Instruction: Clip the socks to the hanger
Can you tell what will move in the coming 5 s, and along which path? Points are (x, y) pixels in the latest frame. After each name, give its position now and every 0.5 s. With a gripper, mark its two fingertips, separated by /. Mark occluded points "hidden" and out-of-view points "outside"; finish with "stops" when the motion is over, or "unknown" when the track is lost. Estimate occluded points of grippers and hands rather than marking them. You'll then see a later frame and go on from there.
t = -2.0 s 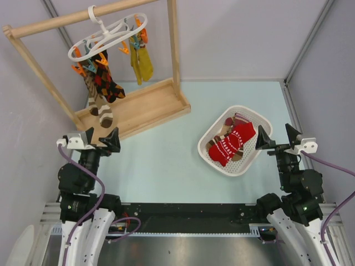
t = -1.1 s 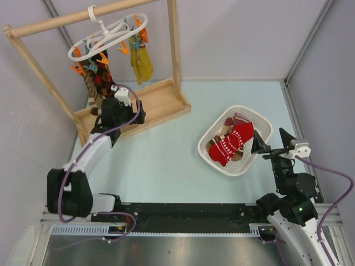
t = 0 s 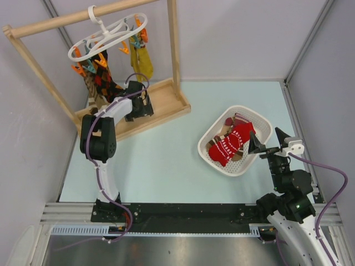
wooden rack: (103, 75) (103, 75) (107, 81) (115, 94) (118, 98) stops
white clip hanger: (108, 38) (108, 38) (113, 46) (124, 61) (126, 66) stops
yellow socks: (141, 60) (141, 60) (144, 64) (161, 84) (164, 88) stops
dark argyle socks: (106, 79) (106, 79) (108, 82) (120, 96) (121, 102) stops
brown striped socks: (97, 99) (97, 99) (97, 100) (105, 111) (108, 117) (109, 119) stops
robot's left gripper: (134, 121)/(149, 116) (136, 127)/(151, 121) (139, 135)/(155, 130) (145, 150)/(162, 147) (148, 152)/(166, 149) (150, 152)/(168, 149) (143, 154)/(161, 152) (123, 135)/(141, 131) (109, 109)/(130, 101) (98, 104)/(118, 95) (88, 102)/(107, 90)

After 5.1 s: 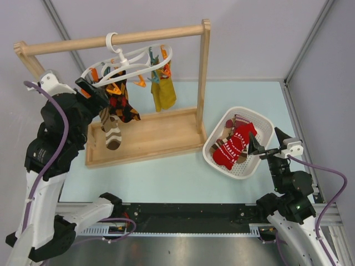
robot's left gripper: (85, 101)/(103, 89) (87, 98)/(99, 90) (89, 97)/(101, 90) (91, 96)/(104, 87) (90, 97)/(103, 88) (92, 96)/(103, 88) (91, 95)/(101, 87) (93, 94)/(101, 88) (92, 93)/(100, 86) (93, 91)/(99, 87) (95, 89)/(98, 87)

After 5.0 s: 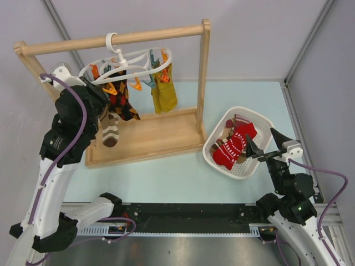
red patterned sock: (234, 144) (234, 144) (234, 144) (234, 144) (234, 144) (235, 143) (231, 140) (210, 132) (172, 138) (146, 132) (134, 127)
yellow socks: (164, 90) (163, 90) (165, 90) (164, 90) (165, 90) (164, 89) (164, 89) (162, 90) (156, 84) (154, 83) (153, 81)
dark argyle socks: (121, 99) (120, 100) (123, 100) (122, 100) (123, 100) (122, 100) (121, 101) (120, 103) (118, 106) (116, 107) (115, 108)
brown striped socks: (108, 120) (108, 121) (110, 121) (110, 121) (110, 121) (109, 122) (110, 122) (108, 125) (110, 130) (112, 132) (113, 132)
robot's left gripper: (96, 89)/(99, 87) (95, 90)/(98, 88) (97, 91)/(101, 90) (97, 92)/(101, 90) (97, 92)/(101, 90) (97, 92)/(100, 91) (97, 93)/(100, 91) (97, 94)/(101, 93) (108, 95)/(111, 94) (112, 96)/(115, 95) (114, 96)/(117, 96)
robot's right gripper: (246, 134)/(270, 127) (232, 124)/(254, 120) (249, 121)/(266, 131) (249, 124)/(256, 131) (246, 128)/(250, 132) (251, 125)/(251, 125) (242, 118)/(242, 118) (211, 121)/(211, 121) (166, 132)/(166, 132) (140, 124)/(140, 124) (128, 120)/(128, 120)

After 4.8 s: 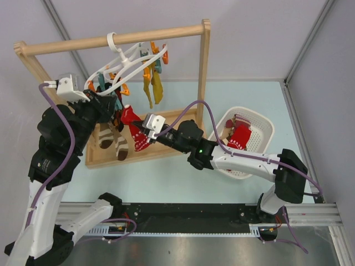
red patterned sock: (135, 129) (133, 126) (131, 124) (129, 123) (129, 120) (128, 119) (128, 121) (128, 122) (126, 120) (122, 117) (121, 116)
dark argyle socks: (115, 108) (115, 108) (116, 108) (117, 108) (118, 108) (120, 107) (120, 107) (120, 107) (120, 106) (120, 101) (120, 100)
robot's left gripper: (113, 96)/(116, 95) (114, 96)/(117, 96) (115, 96)/(118, 96) (116, 97)/(119, 96) (110, 101)/(127, 99) (100, 103)/(119, 99) (123, 100)/(140, 97) (128, 97)/(144, 92) (119, 95)/(128, 92) (111, 93)/(117, 90) (108, 92)/(110, 91)
robot's right gripper: (132, 121)/(132, 121) (127, 118)/(127, 118) (126, 114)/(126, 114) (124, 112)/(124, 112) (122, 114)/(125, 109) (129, 120)/(140, 103) (162, 119)/(176, 103) (190, 119)/(205, 107) (203, 119)/(218, 109) (189, 128)/(200, 115) (162, 130)/(171, 115)

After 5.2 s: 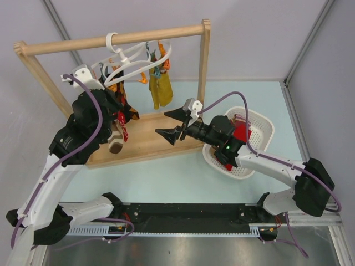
robot's left gripper: (110, 91)/(111, 91) (127, 94)/(128, 93) (114, 96)/(124, 93) (110, 99)/(128, 92) (116, 99)/(133, 90) (117, 92)/(128, 85) (116, 90)/(126, 84) (119, 91)/(131, 84) (121, 90)/(135, 82) (112, 95)/(127, 86) (112, 91)/(126, 82)
robot's right gripper: (156, 129)/(164, 113) (141, 117)/(148, 101) (137, 113)/(144, 96) (148, 114)/(157, 98) (166, 116)/(176, 101) (173, 116)/(184, 102) (178, 115)/(189, 102) (179, 115)/(190, 102) (180, 114)/(191, 102) stops

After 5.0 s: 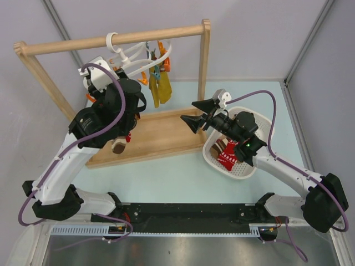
red patterned sock: (235, 146) (235, 146) (235, 146) (235, 146) (235, 146) (235, 146) (235, 146) (235, 146) (236, 144) (230, 136) (208, 128)
robot's left gripper: (111, 91)/(126, 82) (113, 90)/(125, 82) (113, 88)/(121, 83) (111, 88)/(117, 84) (110, 86)/(116, 84) (112, 86)/(117, 85) (114, 86)/(118, 85) (115, 86)/(119, 85) (115, 86)/(119, 85) (117, 87)/(120, 86) (120, 88)/(121, 88)
robot's right gripper: (182, 115)/(192, 102) (182, 115)/(193, 103) (182, 115)/(193, 103) (186, 113)/(197, 101) (210, 106)/(225, 102) (234, 118)/(245, 121) (242, 127)/(249, 130) (240, 131)/(244, 133) (244, 130)/(244, 130) (237, 113)/(237, 113) (208, 111)/(208, 111)

